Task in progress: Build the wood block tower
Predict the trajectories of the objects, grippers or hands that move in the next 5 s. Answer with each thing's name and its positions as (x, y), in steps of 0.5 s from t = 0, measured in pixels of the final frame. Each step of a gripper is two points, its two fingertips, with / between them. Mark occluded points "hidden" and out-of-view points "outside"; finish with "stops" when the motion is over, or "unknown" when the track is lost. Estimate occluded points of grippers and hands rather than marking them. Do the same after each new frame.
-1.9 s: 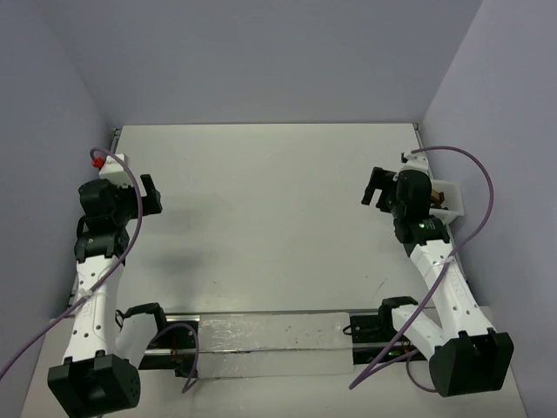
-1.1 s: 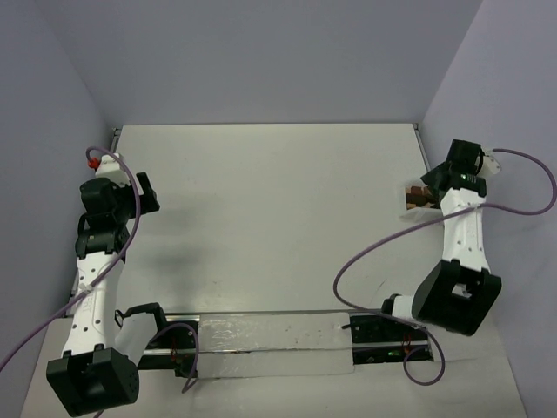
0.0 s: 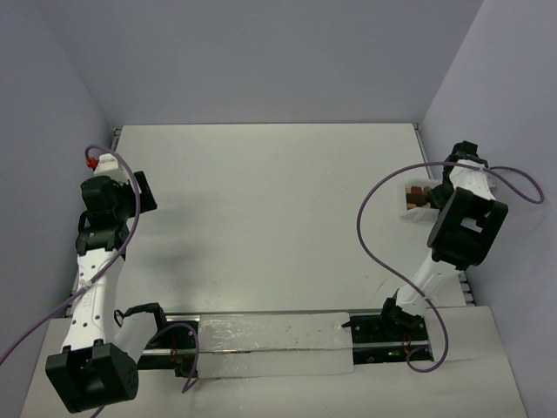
translucent white plastic bin: (432, 201) (387, 189) (354, 183) (327, 175) (311, 168) (293, 180) (277, 189) (275, 184) (279, 180) (295, 177) (322, 175)
dark wooden arch block: hidden hidden hidden hidden hidden hidden (232, 231) (224, 236) (219, 239) stops
light wooden cube with printed mark: (426, 192) (383, 185) (345, 185) (316, 185) hidden hidden (289, 228) hidden hidden hidden (302, 232)
light wooden cube: (411, 206) (375, 201) hidden hidden hidden hidden hidden hidden (279, 239) stops
medium brown wooden bar: hidden (389, 181) (348, 176) (316, 172) hidden hidden hidden hidden (274, 231) stops
dark rectangular wooden block: (416, 199) (382, 201) (350, 195) (326, 192) hidden hidden hidden hidden hidden hidden (312, 244)
small dark wooden block: hidden hidden hidden hidden hidden hidden (286, 216) hidden hidden hidden (292, 245)
reddish-brown wooden wedge: (416, 191) (375, 193) (341, 193) (316, 193) hidden hidden (297, 216) (301, 219) stops
robot's left gripper: (118, 200)/(149, 192) (114, 200)/(147, 193) (111, 201)/(144, 194) (112, 203)/(145, 195) (112, 203)/(146, 196) (112, 204)/(145, 196) (110, 204)/(143, 196) (110, 205)/(143, 197) (109, 206)/(142, 197) (114, 204)/(147, 197) (127, 199)/(160, 199)
robot's right gripper: (435, 209)/(441, 219) (402, 199)/(404, 200) (366, 184)/(368, 185) (342, 170)/(344, 170) (326, 163)/(328, 163) (289, 182)/(290, 180) (270, 197)/(270, 195) (266, 197)/(266, 196) (278, 168)/(278, 166) (296, 147)/(298, 146) (334, 166)/(336, 165)

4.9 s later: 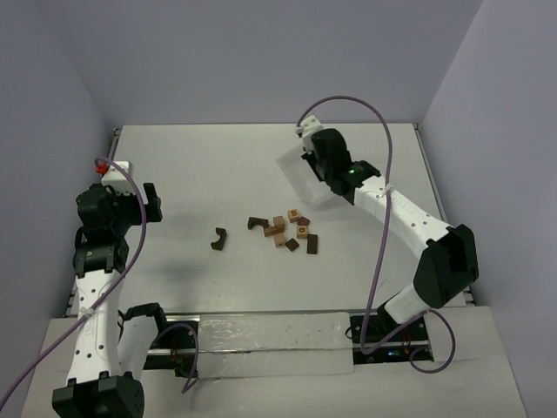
translucent white plastic bin: (308, 174) (377, 180) (409, 185) (413, 188) stops
dark wooden arch block: (219, 239) (219, 239) (219, 239) (219, 239) (219, 239) (219, 239) (219, 239) (219, 239) (221, 233) (227, 213) (233, 209)
robot's left gripper: (126, 199)/(159, 199) (129, 200)/(161, 200) (128, 201)/(161, 202) (128, 202)/(161, 202) (131, 202)/(164, 203) (173, 203)/(191, 212) (212, 224)/(225, 231) (213, 233)/(224, 238) (222, 238)/(224, 239) (221, 204)/(222, 204) (232, 208)/(233, 207)
robot's right gripper: (323, 163)/(325, 162) (397, 182)/(399, 184) (420, 194)/(421, 196) (415, 184)/(417, 205) (388, 152)/(397, 179) (318, 171)/(346, 167) (324, 174)/(353, 168) (324, 177)/(353, 170) (321, 177)/(350, 169) (296, 184)/(321, 167) (289, 188)/(312, 169)

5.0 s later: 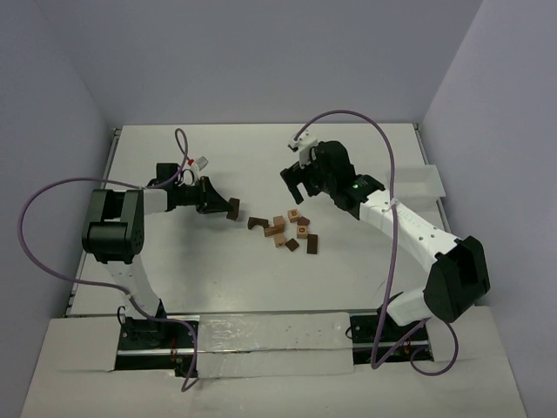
dark wooden arch block: (258, 223) (258, 223) (258, 223) (258, 223) (258, 223) (259, 223) (261, 199) (255, 227) (249, 243) (245, 255) (244, 257)
robot's left gripper: (232, 208)/(233, 207) (231, 211)/(232, 210) (223, 215)/(228, 211) (207, 203)/(218, 202) (190, 200)/(206, 206) (191, 201)/(206, 208) (180, 192)/(192, 202) (199, 202)/(204, 230) (227, 232)/(228, 265) (235, 231)/(234, 265) (244, 235)/(239, 271)
robot's right gripper: (289, 188)/(312, 169) (287, 185)/(311, 167) (287, 186)/(310, 167) (266, 211)/(272, 196) (253, 225)/(257, 211) (258, 223)/(259, 222) (261, 192)/(261, 189) (254, 233)/(253, 231) (245, 244)/(245, 244) (242, 256)/(242, 256) (242, 259)/(241, 258)

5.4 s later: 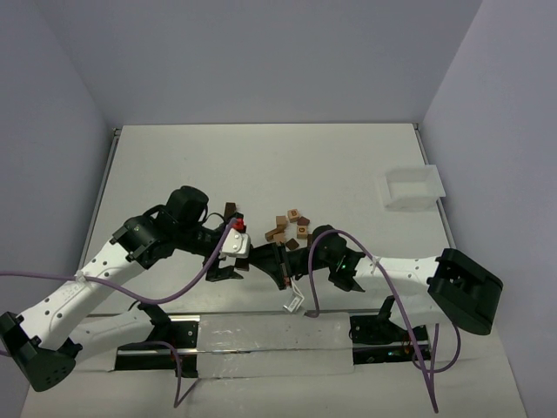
dark wooden arch block: (230, 212) (230, 212) (230, 212) (230, 212) (232, 213) (240, 214) (248, 215) stops
dark wooden arch block: (244, 258) (228, 242) (207, 221) (211, 213) (219, 211) (230, 212) (238, 215) stops
robot's left gripper: (249, 243)/(243, 277) (245, 246)/(242, 270) (210, 210)/(211, 230) (214, 206)/(213, 223) (222, 200)/(221, 216) (232, 205)/(231, 221) (239, 207)/(239, 223) (240, 207)/(241, 223) (241, 208)/(241, 223) (240, 207)/(240, 230) (231, 206)/(231, 229)
robot's right gripper: (241, 257)/(240, 256) (242, 259)/(239, 249) (272, 234)/(273, 218) (310, 219)/(319, 193) (316, 221)/(326, 196) (315, 222)/(324, 196) (315, 222)/(323, 197) (315, 223)/(323, 198) stops

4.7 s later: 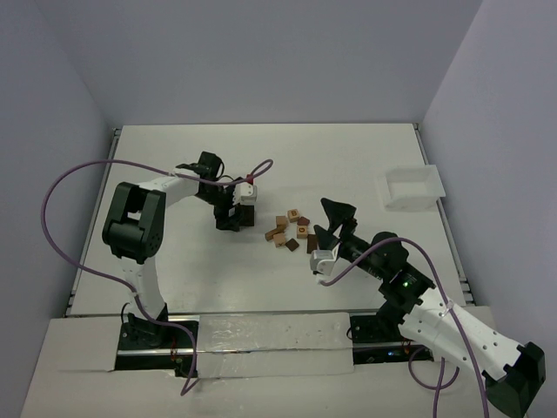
robot's left gripper: (240, 207)/(239, 230) (209, 199)/(211, 223) (169, 169)/(190, 194) (182, 197)/(204, 216) (187, 196)/(208, 212) (186, 199)/(208, 215) stops
robot's right gripper: (314, 225)/(321, 200) (313, 223)/(318, 198) (305, 212)/(318, 181) (290, 229)/(301, 203) (282, 211)/(303, 196) (277, 216)/(301, 208) (275, 221)/(299, 212) (272, 224)/(296, 215) (273, 227)/(294, 219) (275, 221)/(293, 215) (275, 224)/(296, 218)

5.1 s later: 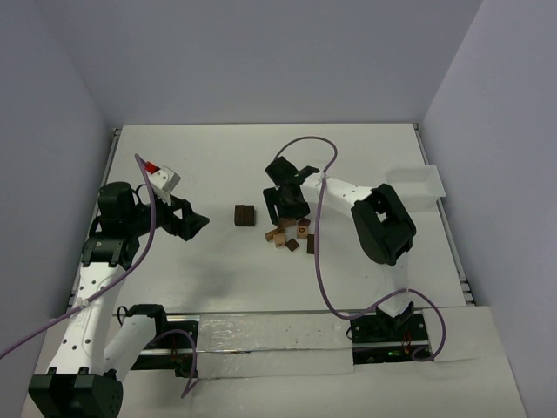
light wooden cube: (282, 223) (275, 220) (260, 213) (241, 204) (239, 205) stops
light wooden cube with printed mark: (291, 220) (284, 218) (270, 212) (252, 203) (249, 205) stops
robot's right gripper: (275, 224)/(296, 218) (276, 224)/(295, 221) (256, 212)/(276, 210) (237, 200)/(257, 200) (234, 204)/(254, 204) (235, 206)/(255, 206) (236, 207)/(255, 207) (236, 206)/(255, 206) (235, 206)/(255, 206) (231, 207)/(258, 207) (228, 210)/(256, 209)

